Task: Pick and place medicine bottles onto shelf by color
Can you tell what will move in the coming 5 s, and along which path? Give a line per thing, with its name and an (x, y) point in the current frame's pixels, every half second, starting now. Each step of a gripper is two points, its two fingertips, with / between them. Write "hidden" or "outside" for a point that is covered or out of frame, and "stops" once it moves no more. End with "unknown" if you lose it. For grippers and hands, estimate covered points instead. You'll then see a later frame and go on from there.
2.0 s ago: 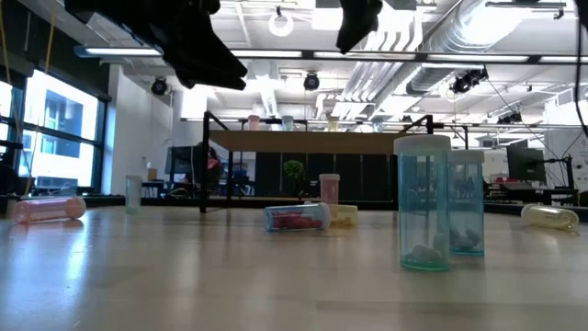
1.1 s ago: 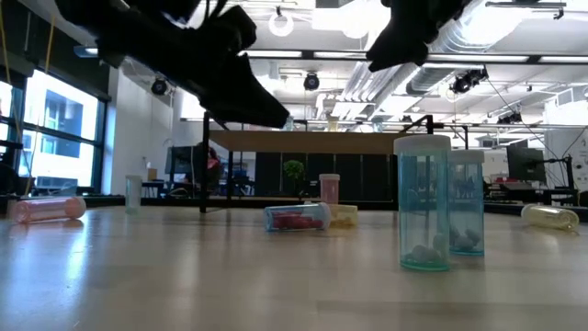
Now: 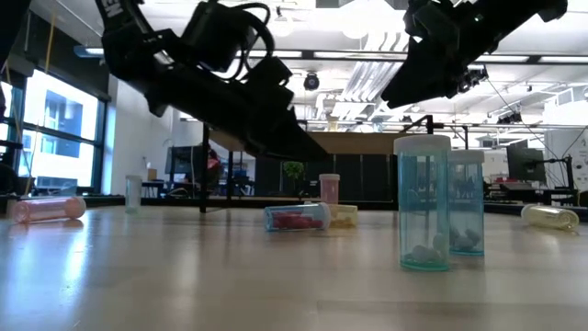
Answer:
pink medicine bottle: (329, 195) (329, 195) (329, 195) (329, 195) (329, 195) (329, 195) (329, 195) (320, 176) (297, 128) (274, 80) (263, 82)
robot's left gripper: (318, 159)/(327, 158) (327, 173)/(338, 174) (327, 173)/(338, 172) (331, 170)/(341, 169) (327, 181)/(337, 182) (328, 180)/(337, 181) (330, 180)/(335, 181) (332, 162)/(337, 162) (319, 98)/(322, 95) (275, 58)/(279, 55) (243, 65)/(247, 63)

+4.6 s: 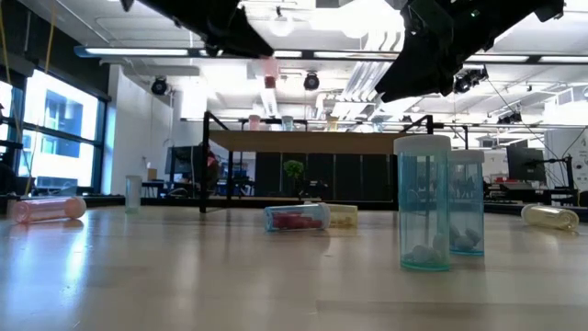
pink medicine bottle: (269, 71) (261, 85) (253, 99) (250, 114) (250, 120) stops
robot's left gripper: (267, 57)/(271, 54) (239, 72)/(245, 70) (249, 93)/(254, 91) (250, 100)/(256, 99) (251, 111)/(257, 110) (248, 113)/(254, 113) (248, 114)/(254, 113) (248, 113)/(256, 112) (249, 106)/(259, 105) (246, 85)/(256, 83) (251, 68)/(257, 62)

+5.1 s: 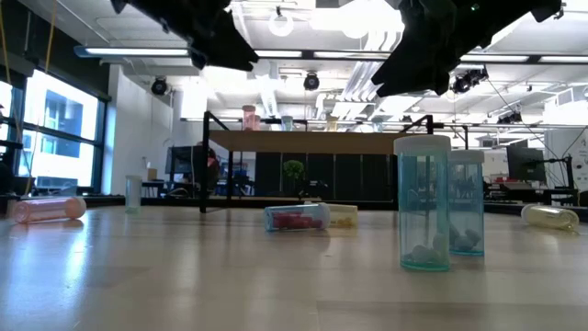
robot's left gripper: (253, 69)/(258, 61) (249, 80)/(249, 66) (244, 64)/(238, 47) stops
robot's right gripper: (373, 84)/(378, 95) (373, 84)/(377, 95) (379, 75)/(380, 97) (424, 50)/(402, 85) outside/(442, 47) outside outside outside/(379, 44) (455, 69)/(385, 110) (459, 85)/(389, 121) (424, 39)/(364, 82)

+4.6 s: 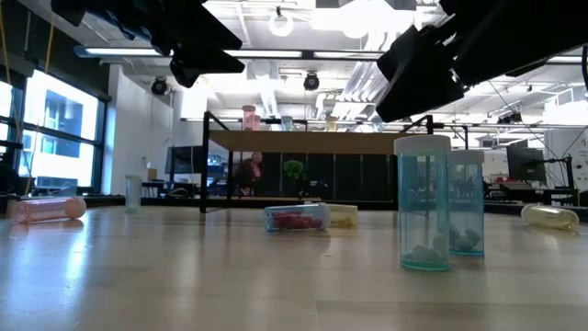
teal green medicine bottle: (424, 202) (424, 202) (424, 202) (424, 202) (424, 202) (424, 202) (406, 177) (382, 184) (379, 200) (389, 200) (384, 200)
robot's right gripper: (459, 85)/(389, 121) (429, 51)/(370, 91) (445, 129)/(378, 154) (455, 172)/(387, 187) (450, 183)/(403, 191) (444, 184)/(408, 190) (438, 160)/(402, 170) (396, 129)/(378, 138) (393, 127)/(364, 142) (413, 123)/(363, 148) (416, 119)/(362, 146)

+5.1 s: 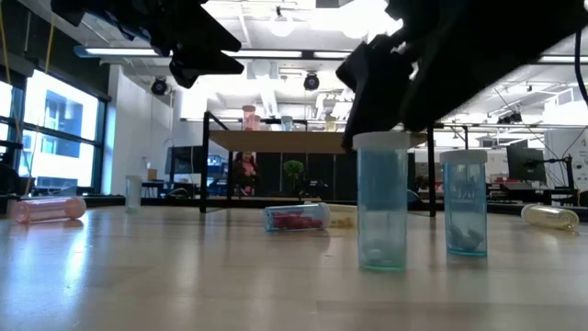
teal green medicine bottle: (382, 200) (386, 201) (388, 201) (382, 183) (341, 113) (305, 63) (317, 55) (321, 47) (304, 66) (286, 105) (284, 120)
robot's left gripper: (242, 69)/(239, 49) (242, 69)/(239, 50) (242, 69)/(239, 50) (242, 69)/(239, 50) (242, 70)/(239, 51) (243, 71)/(240, 55) (244, 72)/(241, 64) stops
robot's right gripper: (405, 140)/(354, 158) (403, 153)/(353, 168) (402, 159)/(369, 169) (393, 153)/(369, 161) (336, 63)/(323, 75) (303, 34)/(299, 43) (320, 36)/(320, 41) (321, 20)/(323, 24) (297, 58)/(300, 61) (280, 93)/(282, 96) (278, 104)/(280, 107)

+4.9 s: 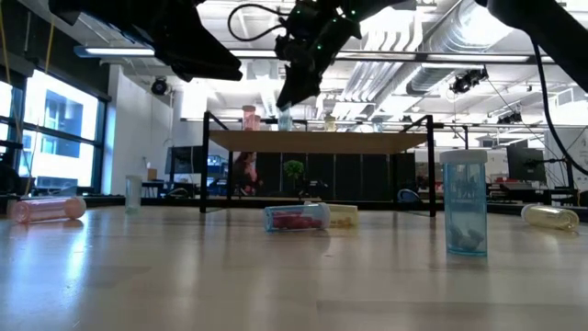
robot's right gripper: (279, 106)/(281, 109) (278, 109)/(281, 112) (279, 111)/(281, 115) (280, 114)/(283, 118) (280, 114)/(283, 118) (278, 113)/(283, 117) (278, 110)/(282, 116) (279, 112)/(283, 117) (276, 110)/(282, 116) (276, 99)/(282, 105) (288, 82)/(293, 90)

